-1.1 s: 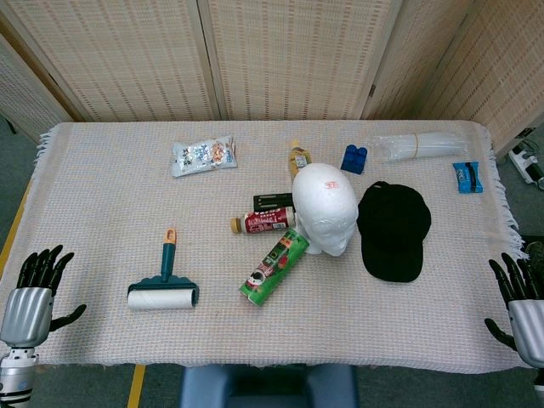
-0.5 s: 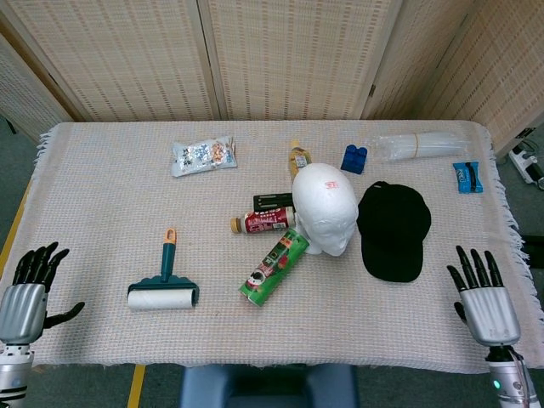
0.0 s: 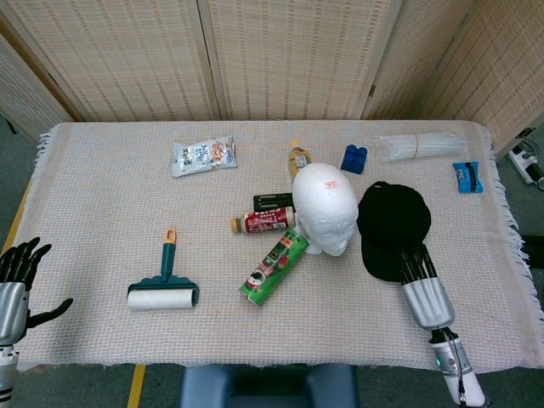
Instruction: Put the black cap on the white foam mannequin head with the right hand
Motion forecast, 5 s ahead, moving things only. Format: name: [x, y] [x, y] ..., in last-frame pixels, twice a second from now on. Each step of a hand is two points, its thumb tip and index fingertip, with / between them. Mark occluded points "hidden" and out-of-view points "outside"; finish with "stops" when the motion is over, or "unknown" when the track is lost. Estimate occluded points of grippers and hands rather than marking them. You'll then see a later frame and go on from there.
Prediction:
black baseball cap: [394, 229] [394, 229] [394, 229] [394, 228] [394, 223] [397, 219] [396, 223] [397, 226] [401, 223] [408, 193] [391, 155]
left robot hand: [71, 300]/[50, 246] [65, 295]/[38, 241] [62, 293]/[32, 238] [59, 290]/[28, 236] [56, 289]/[23, 236] stops
right robot hand: [403, 277]/[395, 253] [387, 271]/[379, 252] [385, 264]/[377, 245] [388, 259]/[382, 242] [398, 252]/[393, 236] [406, 249]/[401, 232] [404, 254]/[398, 236] [406, 258]/[400, 239] [412, 258]/[412, 237] [430, 230]/[438, 219] [405, 199]/[416, 189]

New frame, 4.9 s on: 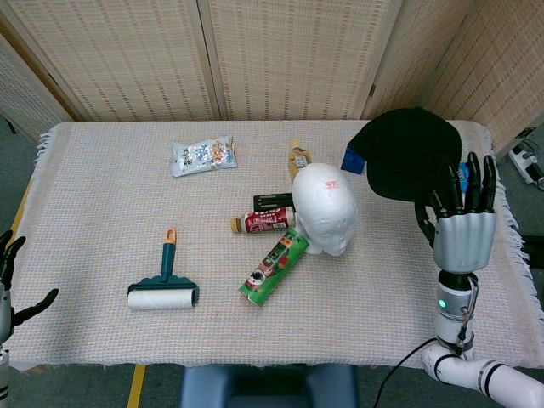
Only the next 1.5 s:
black baseball cap: [407, 154] [326, 160] [330, 192] [326, 206]
right robot hand: [418, 198]/[430, 189] [353, 205]/[358, 192] [355, 236]/[361, 226] [355, 247]/[355, 232]

